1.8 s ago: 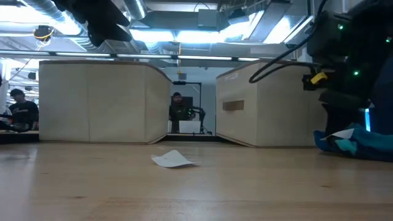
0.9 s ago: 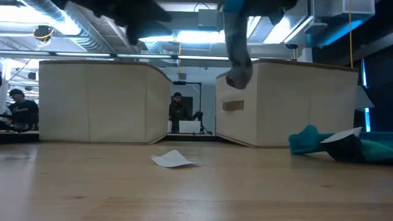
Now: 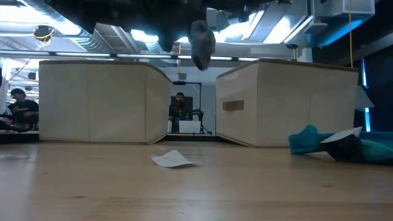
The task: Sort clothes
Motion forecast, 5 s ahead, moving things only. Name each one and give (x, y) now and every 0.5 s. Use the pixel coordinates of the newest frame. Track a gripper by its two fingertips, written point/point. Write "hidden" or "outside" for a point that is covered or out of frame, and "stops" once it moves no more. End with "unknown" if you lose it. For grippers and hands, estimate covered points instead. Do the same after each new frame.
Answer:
gray sock with blue end: (202, 32) (192, 28) (149, 32) (130, 44) (126, 60) hidden hidden hidden hidden hidden hidden
dark sock with purple toe: (360, 149) (360, 149) (360, 149) (360, 149) (360, 149) (360, 149) (360, 149) (362, 149) (364, 150) (357, 151) (346, 144)
robot's left gripper: (206, 30)/(205, 22) (198, 30)/(198, 29) (150, 23)/(150, 23) (127, 60)/(129, 61) (114, 60)/(122, 61) (115, 48)/(122, 45) (128, 49)/(132, 43) (128, 46)/(130, 37) stops
robot's right gripper: outside outside outside/(226, 11) (224, 12)/(225, 24) (225, 15)/(227, 27) (294, 50)/(289, 64) (327, 111)/(323, 117) (335, 138)/(325, 138) outside (378, 182)/(355, 169) (331, 157)/(330, 156)

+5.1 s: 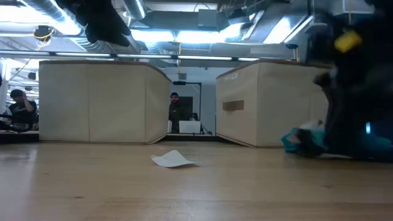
teal sock: (335, 142) (236, 138) (208, 147) (206, 150) stops
dark sock with purple toe: (344, 142) (260, 84) (178, 25) (156, 12) (154, 16) (159, 40) (166, 68) (195, 122) (209, 140) stops
white paper slip: (174, 160) (174, 160) (166, 163) stops
robot's left gripper: (128, 45)/(130, 36) (136, 44)/(133, 32) (114, 43)/(107, 28) (107, 35)/(106, 24) (105, 42)/(106, 34) (105, 42)/(107, 34) (104, 43)/(106, 34) (103, 45)/(105, 37) (102, 47)/(104, 39) (112, 35)/(111, 23) (129, 49)/(127, 36)
robot's right gripper: (326, 149)/(325, 149) (247, 54)/(247, 54) outside outside outside (144, 31)/(147, 32) (145, 19)/(155, 23) (165, 21)/(168, 31) (174, 55)/(174, 62) (207, 66)/(201, 73) (230, 106)/(220, 107)

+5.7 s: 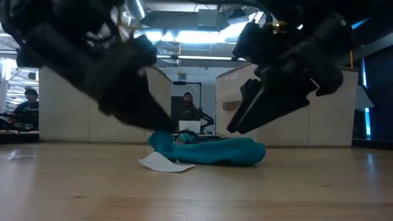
teal sock: (206, 150) (203, 150) (170, 87) (140, 32) hidden hidden hidden hidden hidden hidden hidden
dark sock with purple toe: (210, 140) (210, 140) (210, 140) (210, 140) (210, 140) (210, 140) (210, 140) (209, 140) (203, 134) (181, 103) (173, 88)
robot's left gripper: (170, 132)/(174, 130) (166, 165)/(166, 166) (158, 64)/(158, 64) (127, 16)/(128, 16) (115, 47)/(120, 48) (125, 43)/(128, 36) (122, 58)/(124, 50) (125, 54)/(126, 45) (125, 53)/(126, 44) (134, 45)/(133, 35) (150, 65)/(148, 61)
robot's right gripper: (238, 135)/(229, 133) (232, 134)/(226, 131) (212, 117)/(216, 114) (205, 111)/(211, 110) (203, 109)/(209, 109) (192, 93)/(198, 92) (190, 109)/(199, 107) (190, 147)/(198, 141) (191, 149)/(192, 148) (174, 85)/(174, 85) (166, 65)/(166, 65)

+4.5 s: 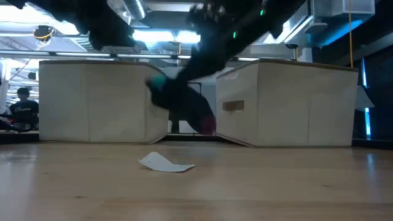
dark sock with purple toe: (181, 103) (173, 88) (157, 64) (137, 34) hidden hidden hidden hidden hidden hidden hidden
robot's left gripper: (134, 45)/(133, 35) (150, 65)/(148, 61) (157, 64)/(157, 63) (145, 33)/(145, 33) (123, 37)/(124, 38) (111, 57)/(118, 56) (121, 17)/(120, 5) (119, 15)/(118, 13) (112, 42)/(112, 42) (104, 47)/(104, 47) (100, 57)/(100, 57)
robot's right gripper: (174, 85)/(174, 85) (166, 65)/(166, 65) (156, 51)/(156, 51) (169, 25)/(171, 36) (161, 51)/(166, 60) (158, 60)/(165, 68) (182, 37)/(184, 49) (218, 51)/(217, 54) (256, 45)/(255, 46) (283, 48)/(283, 48) (306, 39)/(306, 40)

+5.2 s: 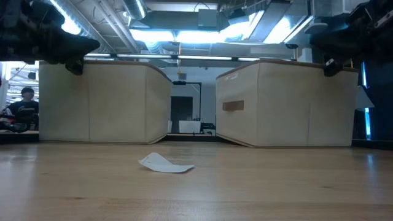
robot's right gripper: (311, 42)/(311, 42) (315, 54)/(315, 54) (316, 61)/(315, 61) stops

